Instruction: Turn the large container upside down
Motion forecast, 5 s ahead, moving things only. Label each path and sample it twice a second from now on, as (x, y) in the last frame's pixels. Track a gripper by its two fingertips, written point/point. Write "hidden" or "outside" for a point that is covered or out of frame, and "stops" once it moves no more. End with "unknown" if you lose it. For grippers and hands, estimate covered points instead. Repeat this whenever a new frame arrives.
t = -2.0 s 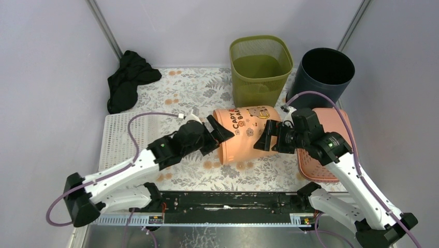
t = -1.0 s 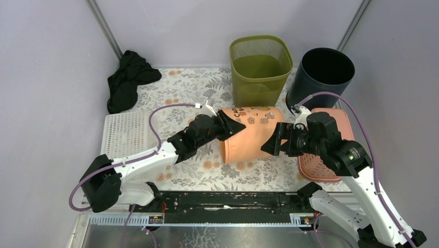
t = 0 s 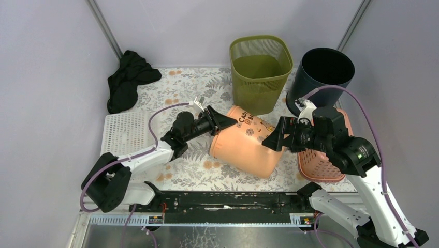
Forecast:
orange printed bucket: (247, 142) (242, 145) (242, 144) (242, 146) (241, 148) (241, 151) (242, 152) (249, 151) (260, 147) (267, 139) (276, 135)
robot's left gripper: (237, 125)/(238, 121) (234, 121)/(240, 116) (232, 132)/(236, 128) (234, 138)/(238, 134) (229, 135)/(232, 131) (229, 139)/(230, 138) (229, 139)/(229, 139) (234, 135)/(233, 134) (244, 129)/(244, 129) (249, 122)/(248, 122) (256, 116)/(256, 115)
robot's right gripper: (263, 141)/(279, 142) (263, 142)/(280, 143) (263, 143)/(279, 144) (263, 145)/(279, 146) (261, 145)/(277, 147) (260, 146)/(276, 148) (251, 131)/(264, 133) (255, 132)/(268, 132) (262, 130)/(276, 129) stops

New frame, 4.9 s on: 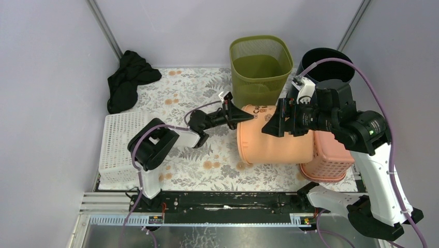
orange printed bucket: (275, 135) (285, 137) (287, 138) (285, 137) (283, 135) (280, 133) (275, 130) (272, 128) stops
pink perforated basket: (328, 147) (337, 146) (341, 145) stops
robot's left gripper: (254, 116)/(254, 116) (266, 117)/(265, 116) (267, 118)/(267, 117) (263, 125)/(261, 118) (255, 131)/(254, 123) (251, 138)/(250, 131) (244, 143)/(244, 135) (240, 148)/(241, 140) (239, 152)/(240, 142) (244, 156)/(247, 148) (237, 154)/(244, 149)
robot's right gripper: (263, 129)/(279, 127) (264, 131)/(281, 130) (263, 135)/(280, 134) (262, 136)/(279, 135) (262, 138)/(278, 136) (262, 146)/(278, 145) (262, 150)/(278, 149) (260, 154)/(277, 153) (260, 160)/(276, 160) (269, 151)/(288, 152) (284, 127)/(306, 132)

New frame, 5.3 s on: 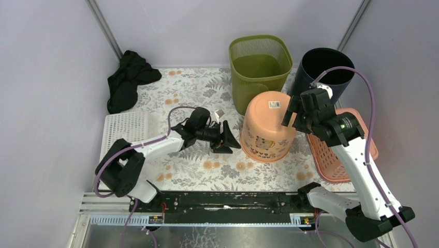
orange printed bucket: (270, 126) (263, 124) (244, 120) (234, 119) (233, 118) (230, 115) (214, 104) (203, 95) (203, 95) (202, 92) (200, 81)
robot's left gripper: (234, 153)/(242, 148) (231, 147)/(240, 143) (229, 138)/(238, 135) (233, 139)/(243, 137) (255, 152)/(268, 153) (257, 146)/(276, 151) (239, 130)/(258, 134) (228, 121)/(246, 123) (220, 138)/(238, 136) (214, 136)/(233, 132) (201, 120)/(219, 113)
robot's right gripper: (286, 119)/(307, 126) (279, 117)/(295, 124) (255, 112)/(267, 119) (255, 107)/(270, 112) (279, 112)/(297, 118) (284, 122)/(301, 127) (281, 127)/(298, 132) (278, 129)/(294, 134) (276, 130)/(292, 135) stops

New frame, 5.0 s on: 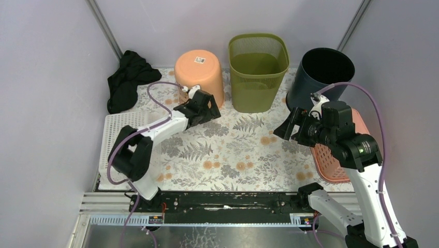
orange printed bucket: (200, 81) (196, 70) (195, 68) stops
robot's left gripper: (202, 120)/(219, 114) (191, 104)/(206, 95) (185, 99)/(199, 89) (194, 98)/(209, 89) (218, 78)/(236, 71) (224, 82)/(241, 73) (222, 79)/(239, 70) (228, 77)/(244, 66) (221, 76)/(235, 65) (219, 73)/(227, 67) (221, 73)/(227, 69)
robot's right gripper: (274, 131)/(291, 136) (271, 127)/(288, 133) (267, 123)/(283, 128) (265, 126)/(281, 131) (265, 132)/(280, 136) (267, 134)/(282, 137) (266, 136)/(281, 139) stops

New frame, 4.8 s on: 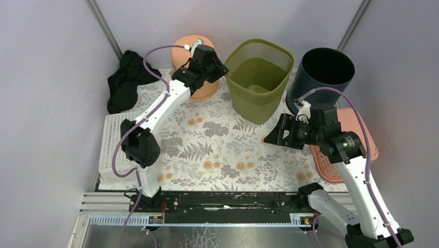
robot's left gripper: (221, 73)/(227, 69) (221, 75)/(227, 71) (223, 76)/(229, 73) (218, 80)/(232, 73) (220, 72)/(236, 64) (223, 77)/(237, 70) (227, 72)/(232, 69) (223, 77)/(228, 75) (224, 80)/(229, 78) (225, 80)/(230, 79) (227, 79)/(231, 78)
robot's right gripper: (265, 139)/(279, 143) (274, 137)/(282, 138) (284, 135)/(290, 136) (287, 133)/(292, 134) (280, 132)/(297, 134) (279, 132)/(296, 134) (277, 131)/(294, 133) (276, 132)/(292, 134) (275, 130)/(292, 132) stops

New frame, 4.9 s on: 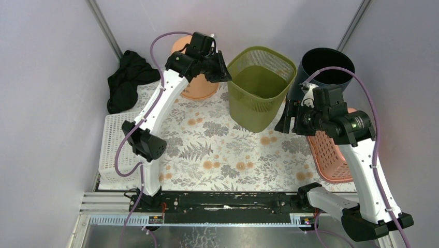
green mesh wastebasket: (260, 87) (256, 87) (256, 86) (255, 86) (255, 86) (246, 94) (250, 113) (252, 127) stops
robot's left gripper: (227, 79)/(231, 78) (225, 86)/(228, 85) (225, 92)/(227, 91) (207, 102)/(223, 99) (199, 114)/(217, 110) (195, 118)/(213, 114) (194, 113)/(212, 110) (191, 116)/(209, 113) (192, 123)/(209, 119) (191, 122)/(208, 119) (176, 118)/(193, 112)
robot's right gripper: (276, 128)/(292, 130) (272, 119)/(288, 122) (272, 98)/(290, 101) (270, 89)/(288, 93) (268, 91)/(286, 95) (274, 98)/(275, 98) (283, 115)/(284, 115) (285, 130)/(286, 130) (281, 115)/(293, 117) (246, 106)/(262, 107) (206, 129)/(221, 126)

